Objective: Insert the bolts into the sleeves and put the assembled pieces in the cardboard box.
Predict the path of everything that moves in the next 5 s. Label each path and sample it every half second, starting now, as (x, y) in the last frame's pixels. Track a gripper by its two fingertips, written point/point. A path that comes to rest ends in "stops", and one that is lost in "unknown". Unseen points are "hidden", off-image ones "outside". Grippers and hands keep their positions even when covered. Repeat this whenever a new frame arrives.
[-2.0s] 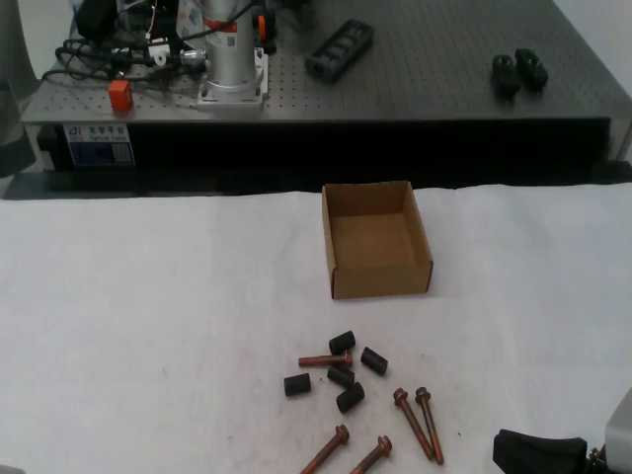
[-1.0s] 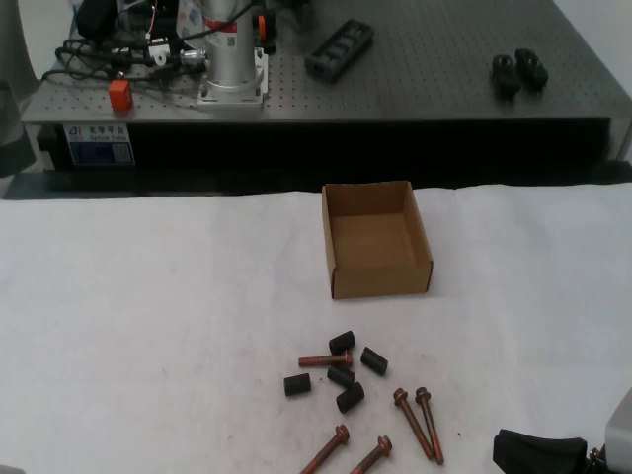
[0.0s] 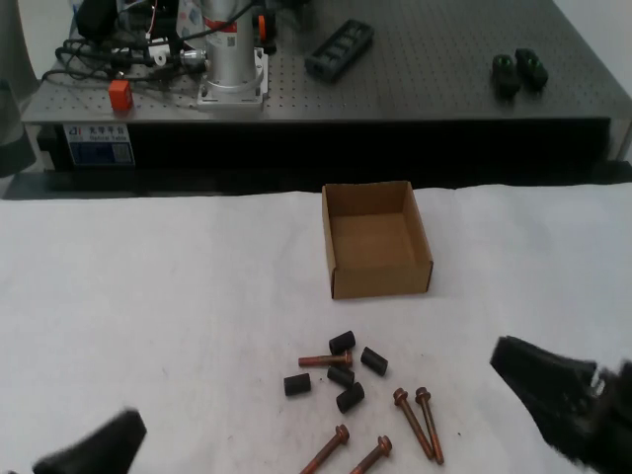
copper-colored bolt: (430, 425) (430, 425) (430, 425) (435, 424) (463, 399) (503, 393) (510, 422) (498, 409) (430, 287) (383, 186) (374, 184)
black sleeve: (297, 384) (297, 384) (297, 384) (297, 384) (297, 384) (297, 384) (297, 384) hidden (334, 281) (363, 270) (371, 262)
left gripper: (129, 413)/(138, 421) (125, 391)/(154, 397) (156, 418)/(183, 428) (188, 430)/(213, 443) (235, 399)/(265, 410) (265, 367)/(302, 372) (271, 376)/(299, 383) (285, 382)/(307, 385) (320, 295)/(333, 305) (363, 267)/(372, 283) (370, 259)/(380, 276)
right gripper: (496, 357)/(505, 344) (447, 392)/(474, 394) (428, 411)/(451, 409) (427, 421)/(445, 417) (454, 395)/(469, 388) (492, 385)/(506, 375) (497, 411)/(512, 402) (486, 398)/(501, 388) (421, 273)/(433, 263) (373, 172)/(385, 161) (363, 166)/(376, 155)

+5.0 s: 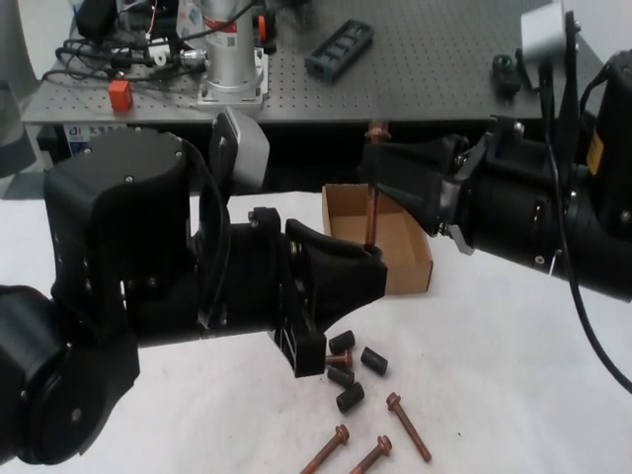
copper-colored bolt: (374, 184) (373, 193) (357, 229) (383, 183) (400, 215) (406, 245) hidden hidden (404, 246) stops
copper-colored bolt: (408, 427) (408, 427) (408, 427) (408, 427) (408, 427) (408, 427) (408, 427) (409, 426) (456, 362) (498, 381) (503, 383)
black sleeve: (371, 262) (369, 252) (360, 211) (383, 175) (400, 208) (406, 245) hidden hidden (404, 248) stops
left gripper: (370, 259)/(380, 276) (369, 250)/(379, 264) (361, 209)/(371, 222) (380, 173)/(393, 182) (366, 178)/(385, 184) (306, 143)/(336, 150) (270, 239)/(288, 246) (271, 316)/(293, 317) (301, 362)/(332, 356) (335, 400)/(359, 388) (346, 410)/(364, 402)
right gripper: (363, 166)/(376, 155) (362, 176)/(375, 165) (359, 185)/(370, 169) (510, 161)/(520, 142) (515, 232)/(530, 218) (439, 348)/(465, 352) (404, 421)/(426, 416) (401, 431)/(419, 423) (446, 359)/(462, 352) (486, 373)/(501, 364) (490, 374)/(505, 364)

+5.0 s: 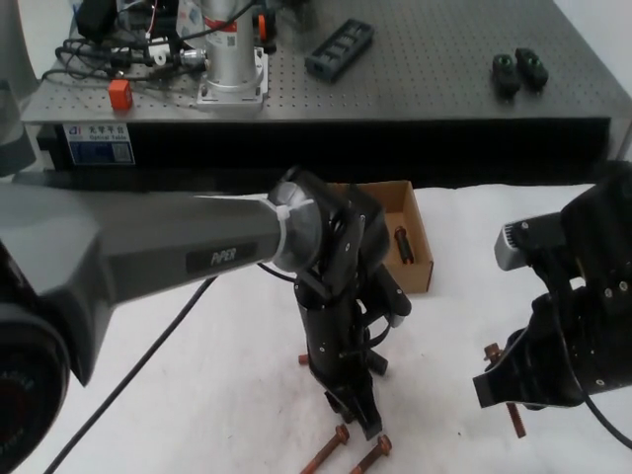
copper-colored bolt: (506, 390) (460, 278) (421, 229) (404, 235) (399, 217) (393, 182) (392, 214) (391, 245) (391, 250) (391, 250) hidden
black sleeve: hidden (373, 333) (380, 314) (388, 299) (385, 273) (377, 225) (384, 236) (390, 247) (390, 251) (390, 251) hidden
left gripper: (345, 414)/(363, 404) (360, 364)/(374, 370) (375, 324)/(386, 338) (384, 311)/(394, 325) (382, 284)/(392, 298) (375, 232)/(386, 244) (377, 239)/(393, 247) (379, 246)/(400, 250) (357, 216)/(382, 221) (267, 233)/(293, 243) (243, 327)/(259, 326)
right gripper: (493, 381)/(508, 371) (452, 267)/(464, 256) (414, 215)/(426, 202) (397, 219)/(409, 206) (401, 223)/(413, 208) (432, 221)/(441, 203) (487, 219)/(496, 202) (541, 216)/(550, 201) (510, 262)/(517, 248) (393, 336)/(419, 335) (366, 378)/(389, 369)

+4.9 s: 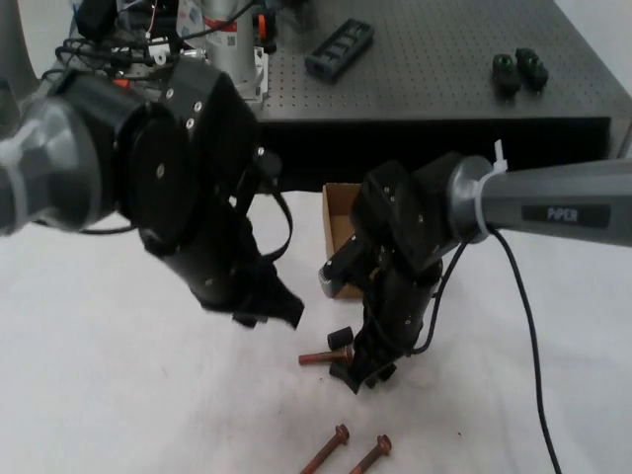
copper-colored bolt: (366, 462) (366, 462) (366, 462) (368, 433) (377, 285) (392, 215) (401, 208) (413, 210) (440, 181) (405, 174) (381, 216)
black sleeve: hidden hidden hidden (535, 373) (496, 392) (433, 348) (401, 294) (410, 252) (440, 172) (403, 165) (381, 211)
left gripper: (241, 317)/(255, 322) (259, 392)/(288, 354) (351, 441)/(383, 415) (363, 430)/(378, 431) (374, 268)/(386, 276) (391, 192)/(401, 202) (401, 184)/(410, 195) (405, 201)/(416, 213) (390, 272)/(407, 280) (306, 423)/(344, 405) (310, 442)/(338, 438)
right gripper: (365, 379)/(389, 369) (371, 372)/(392, 365) (478, 361)/(500, 359) (530, 390)/(544, 379) (488, 413)/(500, 400) (424, 369)/(435, 355) (390, 316)/(403, 303) (399, 273)/(412, 260) (428, 179)/(441, 168) (394, 166)/(409, 158) (377, 192)/(399, 185)

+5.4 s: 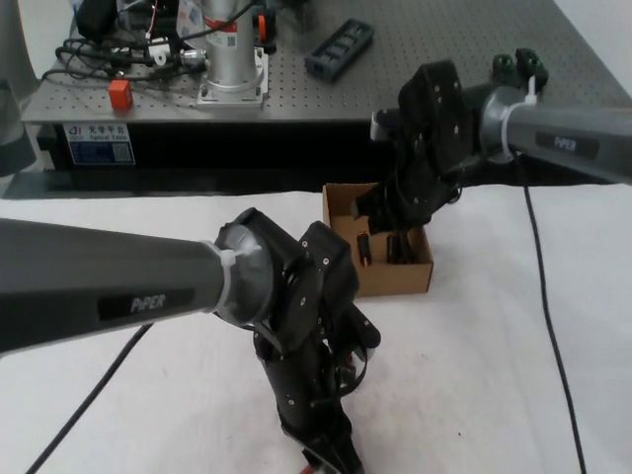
copper-colored bolt: (324, 452) (298, 433) (239, 346) (179, 264) (161, 250) (193, 244) (247, 227) (308, 184) (327, 202) (330, 205) (369, 200)
black sleeve: (343, 371) (343, 371) (343, 371) (343, 371) hidden hidden (389, 274) (358, 402) (338, 293) (334, 271) (371, 215)
left gripper: (313, 456)/(334, 464) (290, 429)/(308, 436) (234, 331)/(249, 340) (177, 241)/(191, 250) (161, 225)/(175, 233) (194, 217)/(207, 227) (248, 198)/(258, 209) (305, 154)/(316, 165) (326, 171)/(336, 181) (329, 174)/(339, 184) (333, 183)/(344, 195)
right gripper: (363, 213)/(391, 207) (375, 195)/(402, 188) (341, 292)/(368, 292) (327, 376)/(346, 369) (336, 398)/(350, 382) (350, 372)/(364, 356) (374, 314)/(387, 301) (354, 435)/(366, 417) (325, 325)/(338, 311) (321, 304)/(334, 290) (357, 235)/(370, 223)

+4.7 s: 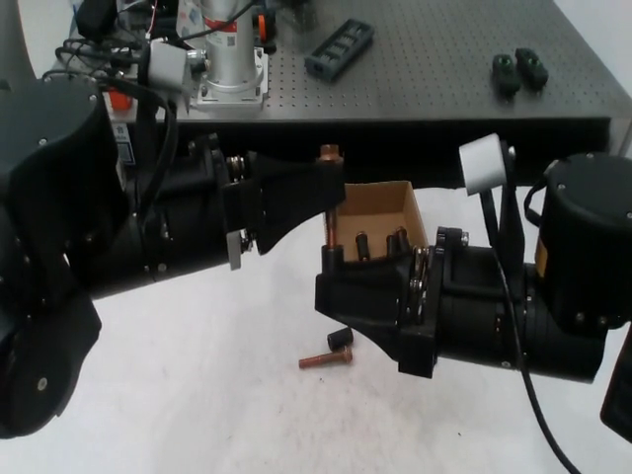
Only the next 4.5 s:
copper-colored bolt: (331, 206) (395, 196) (387, 191) (386, 213) (385, 235) (384, 248) stops
short copper-colored bolt: (327, 358) (327, 358) (327, 358) (326, 360) (326, 361) (303, 344) (245, 300) (186, 257) (176, 249) (178, 252)
black sleeve: (333, 262) (396, 185) (386, 182) (385, 206) (385, 230) (384, 244) stops
left gripper: (330, 176)/(340, 186) (336, 188)/(347, 200) (307, 283)/(325, 297) (315, 310)/(328, 325) (323, 337)/(332, 353) (305, 333)/(311, 349) (247, 284)/(256, 297) (188, 236)/(200, 245) (178, 228)/(190, 237) (180, 231)/(192, 240)
right gripper: (320, 295)/(333, 281) (382, 196)/(395, 184) (376, 187)/(392, 179) (374, 187)/(394, 180) (372, 187)/(396, 181) (364, 209)/(389, 203) (349, 262)/(370, 255) (334, 315)/(350, 307) (332, 328)/(349, 317) (336, 332)/(351, 322)

